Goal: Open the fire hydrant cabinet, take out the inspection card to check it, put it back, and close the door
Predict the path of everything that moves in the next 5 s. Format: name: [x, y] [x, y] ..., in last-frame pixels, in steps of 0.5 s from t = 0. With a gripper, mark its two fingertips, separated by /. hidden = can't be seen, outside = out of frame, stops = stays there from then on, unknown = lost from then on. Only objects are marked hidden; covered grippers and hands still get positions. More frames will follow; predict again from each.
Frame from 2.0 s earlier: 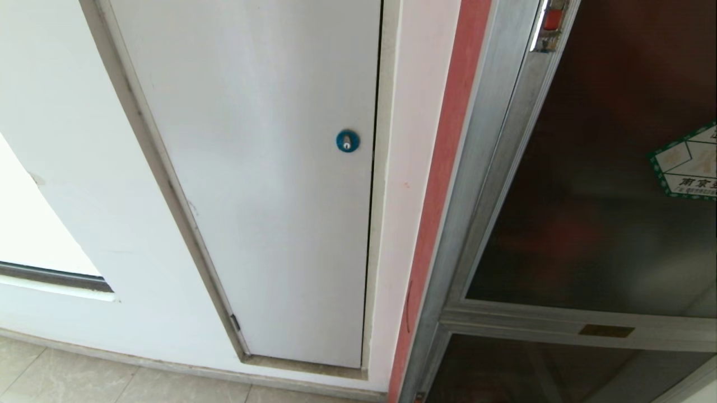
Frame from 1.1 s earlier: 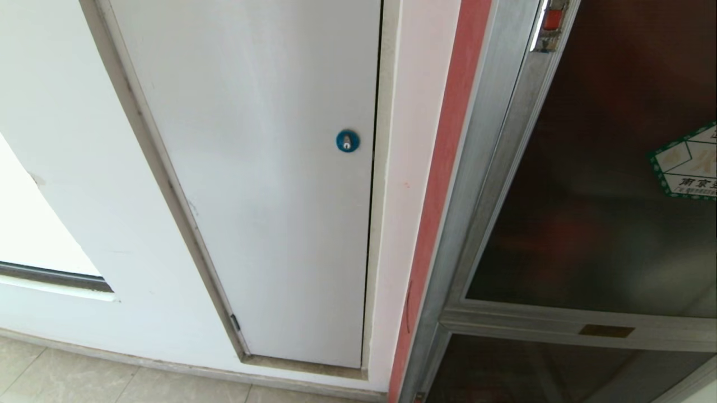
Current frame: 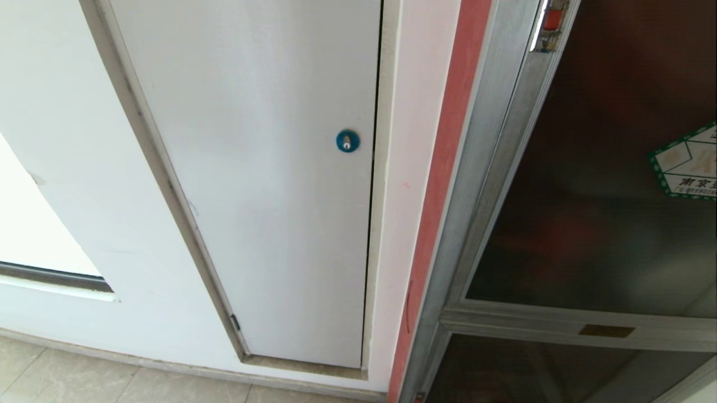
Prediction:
robot's right gripper: outside outside [691, 134]/[691, 134] [640, 82]/[640, 83] [613, 32]/[612, 33] outside [564, 3]/[564, 4] [547, 14]/[547, 15] [541, 11]/[542, 13] [540, 20]/[541, 21] [541, 26]/[542, 27]

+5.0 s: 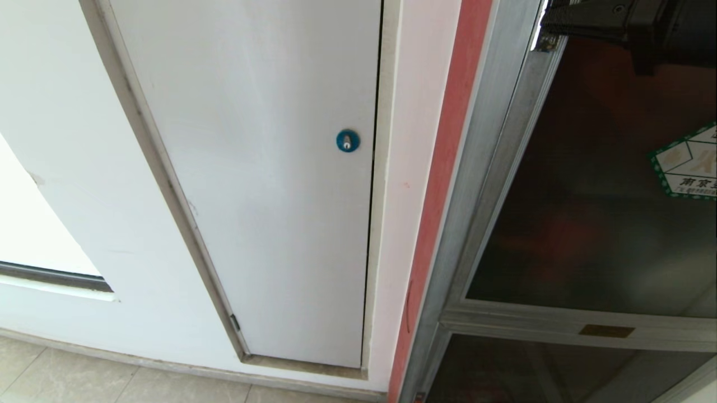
robot's right gripper: [541, 26]/[542, 27] [547, 21]/[547, 22] [542, 32]/[543, 33] [545, 32]/[546, 33] [565, 18]/[566, 19] [584, 55]/[584, 56] [561, 97]/[562, 97] [550, 83]/[551, 82] [550, 73]/[552, 73] [553, 39]/[572, 37] [528, 7]/[598, 5]

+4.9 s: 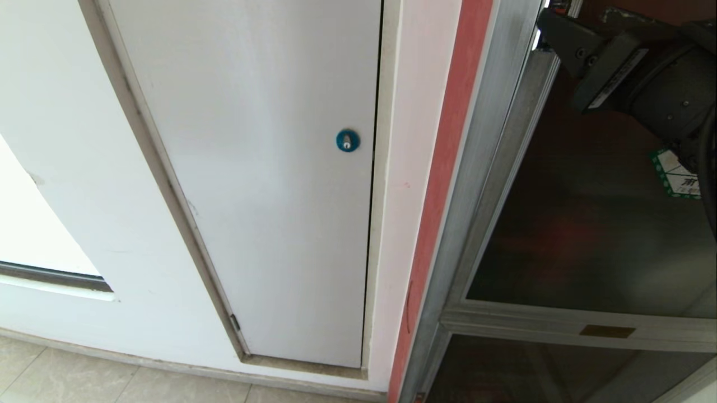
metal-framed glass cabinet door: [607, 163] [607, 163] [607, 163] [607, 163] [607, 163] [607, 163] [608, 164] [611, 171] [614, 178] stops
robot's right gripper: [530, 13]/[595, 9] outside outside/[609, 3] outside outside outside outside outside outside outside outside

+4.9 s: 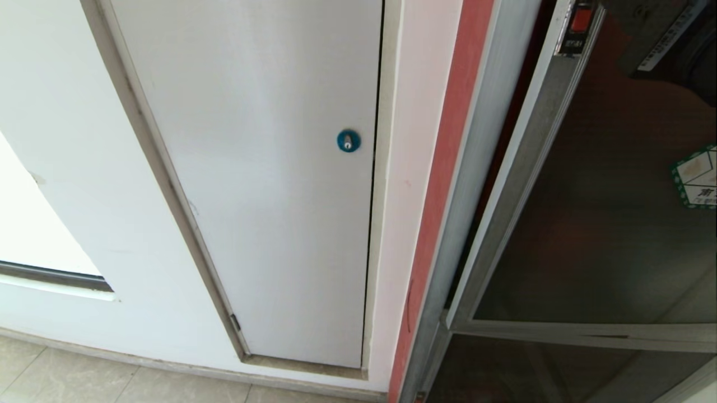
robot's right gripper: outside [575, 11]/[671, 12] [643, 68]/[700, 63] outside stops

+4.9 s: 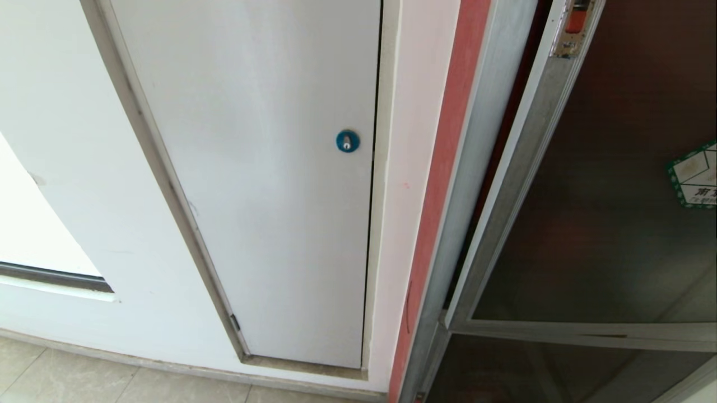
robot's left gripper: outside outside outside outside outside outside [19, 384]/[21, 385] [134, 257]/[135, 258] [301, 193]/[302, 194] [390, 189]/[392, 189] [432, 193]/[434, 194]

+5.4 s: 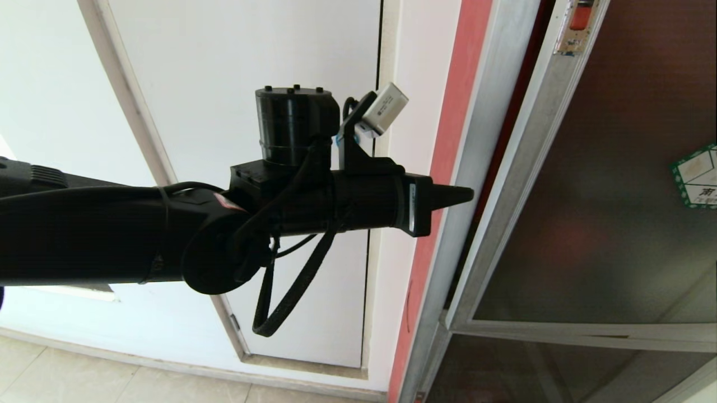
metal-framed glass cabinet door: [613, 178] [613, 178] [613, 178] [613, 178] [616, 182] [620, 188] [633, 211] [651, 275] [669, 343] hidden hidden
robot's left gripper: [463, 201]/[465, 201] [472, 204]/[474, 205] [475, 201]/[477, 202] [476, 207]/[478, 208] [485, 212]/[487, 213] [504, 222]/[506, 223] [529, 248]/[531, 250] [566, 279]/[569, 281] [604, 329]/[608, 332] [649, 380]/[653, 384] outside

